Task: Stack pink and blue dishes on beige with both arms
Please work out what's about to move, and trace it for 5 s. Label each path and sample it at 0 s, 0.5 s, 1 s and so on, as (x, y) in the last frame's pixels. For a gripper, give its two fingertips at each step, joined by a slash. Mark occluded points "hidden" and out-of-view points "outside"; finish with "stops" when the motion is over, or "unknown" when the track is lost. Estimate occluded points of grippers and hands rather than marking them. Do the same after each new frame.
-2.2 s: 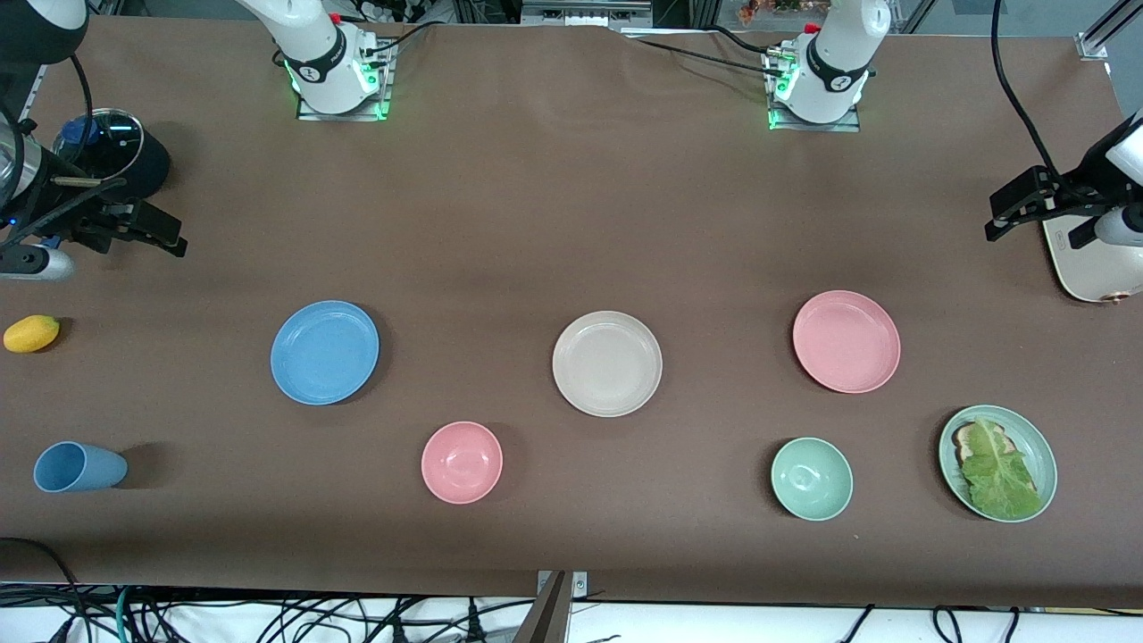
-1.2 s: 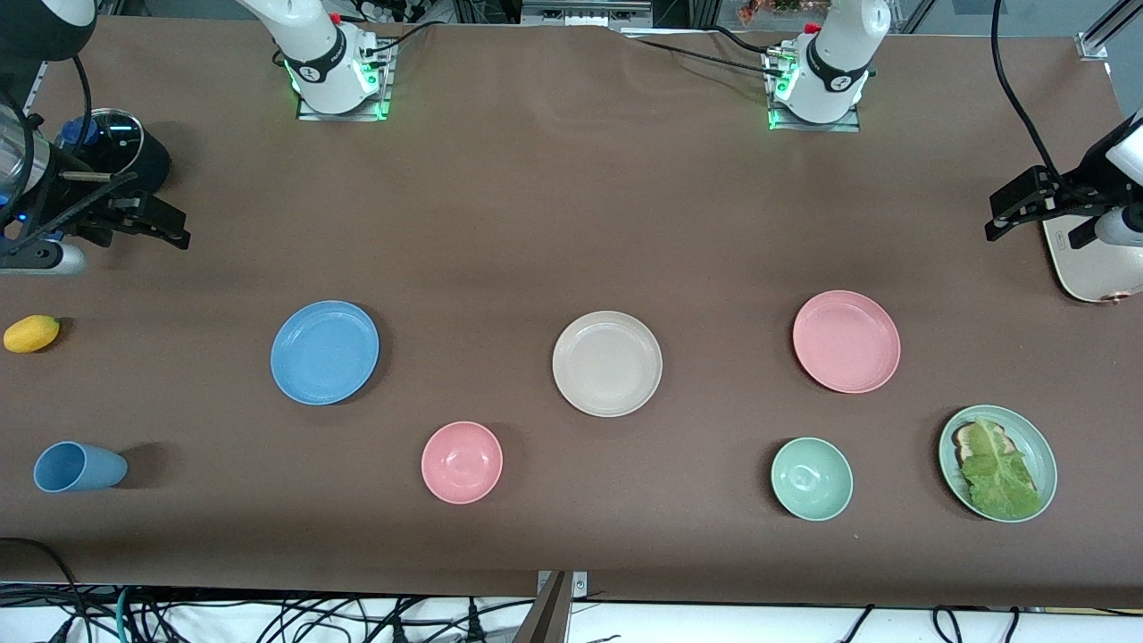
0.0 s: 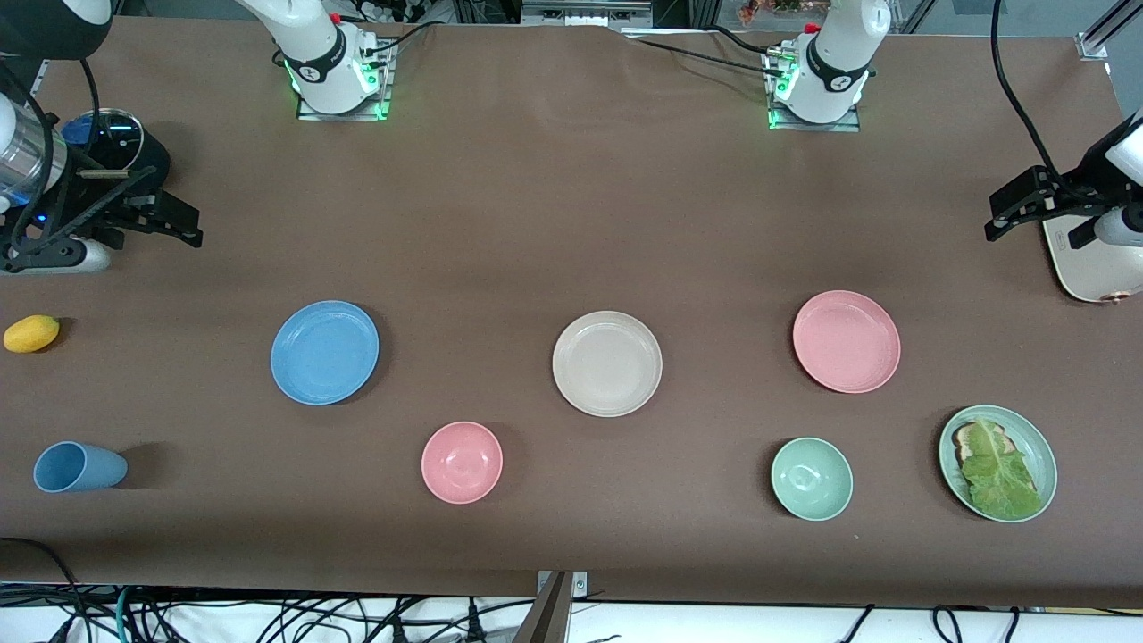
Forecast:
robot's left gripper: (990, 234)/(1067, 241) (990, 234)/(1067, 241) (990, 234)/(1067, 241) (990, 233)/(1067, 241) (993, 236)/(1068, 242) (958, 273)/(1025, 278) (919, 315)/(974, 316) (927, 345)/(976, 341) (889, 351)/(934, 348) (883, 347)/(910, 345) (889, 350)/(892, 350)
robot's right gripper: (124, 242)/(195, 240) (125, 243)/(196, 241) (125, 243)/(195, 241) (125, 244)/(195, 242) (132, 246)/(201, 244) (151, 267)/(216, 267) (172, 289)/(231, 291) (191, 317)/(246, 320) (225, 353)/(277, 355) (249, 363)/(298, 364) (260, 356)/(307, 357)

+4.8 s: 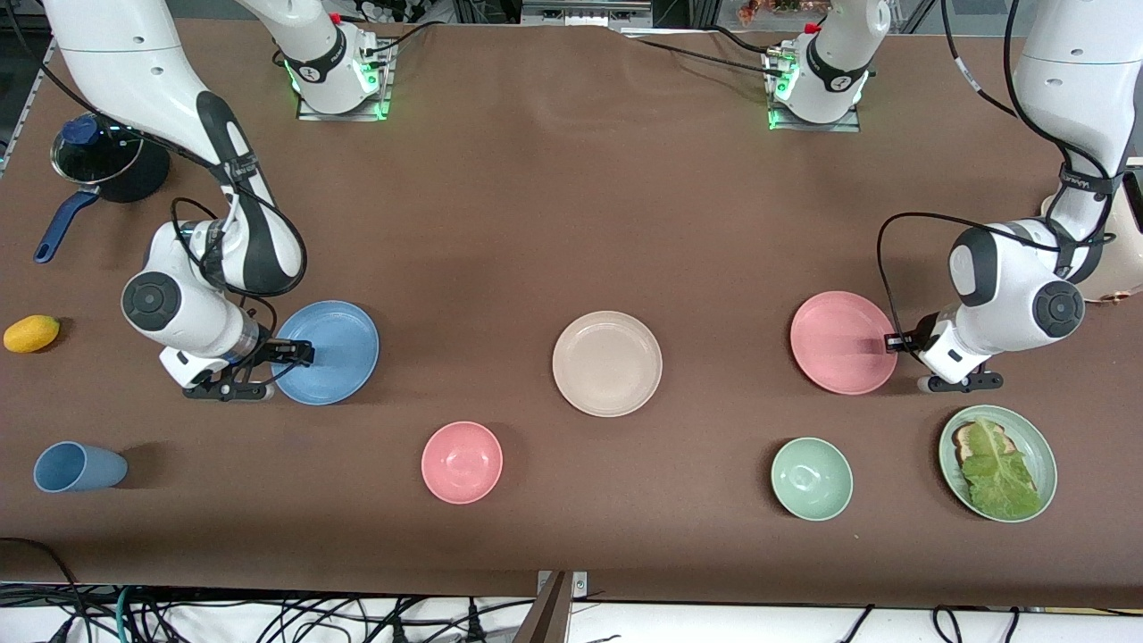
pink plate: (843, 343) (833, 349) (785, 351) (704, 340) (641, 359) (617, 367) (607, 363) stops
blue plate: (325, 352) (325, 352) (325, 352) (325, 352) (327, 352) (326, 353) (326, 355) (433, 349) (536, 343) (578, 350) (606, 356)
robot's left gripper: (888, 348)/(896, 347) (887, 346)/(890, 346) (845, 342)/(847, 341) (761, 328)/(763, 327) (687, 342)/(689, 341) (665, 362)/(671, 360) (665, 375)/(701, 365) (696, 377)/(743, 363) (754, 375)/(803, 365) (840, 368)/(890, 364) (899, 352)/(950, 348)
robot's right gripper: (257, 361)/(305, 362) (259, 353)/(306, 354) (257, 352)/(299, 352) (269, 350)/(297, 350) (278, 351)/(285, 351) (276, 350)/(281, 350) (261, 354)/(264, 354) (326, 352)/(329, 352) (489, 331)/(491, 332) (551, 325)/(553, 326) (554, 338)/(557, 339)

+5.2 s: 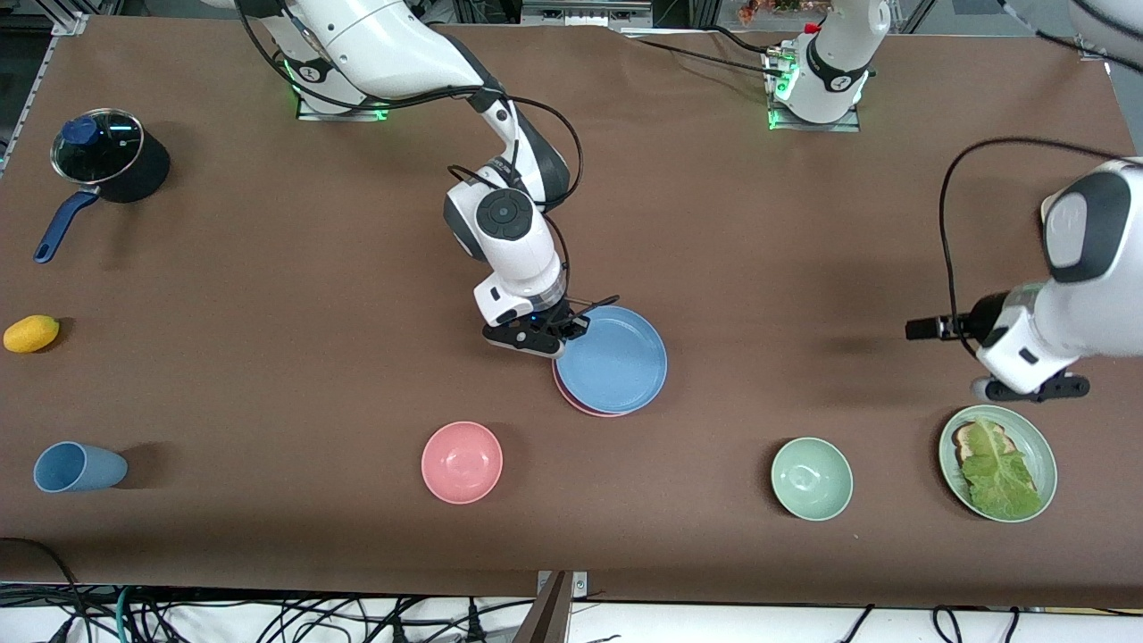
robot's left gripper: (910, 330)/(967, 327) (943, 258)/(1008, 254) (960, 227)/(1030, 223) (970, 228)/(1041, 223) (972, 232)/(1042, 227) (978, 240)/(1047, 233) stops
robot's right gripper: (560, 340)/(562, 340) (558, 341)/(566, 343) (528, 337)/(559, 343) (411, 350)/(465, 359) (288, 317)/(349, 324) (207, 263)/(269, 267) (153, 204)/(221, 207) (141, 207)/(210, 208) (140, 220)/(208, 221) stops

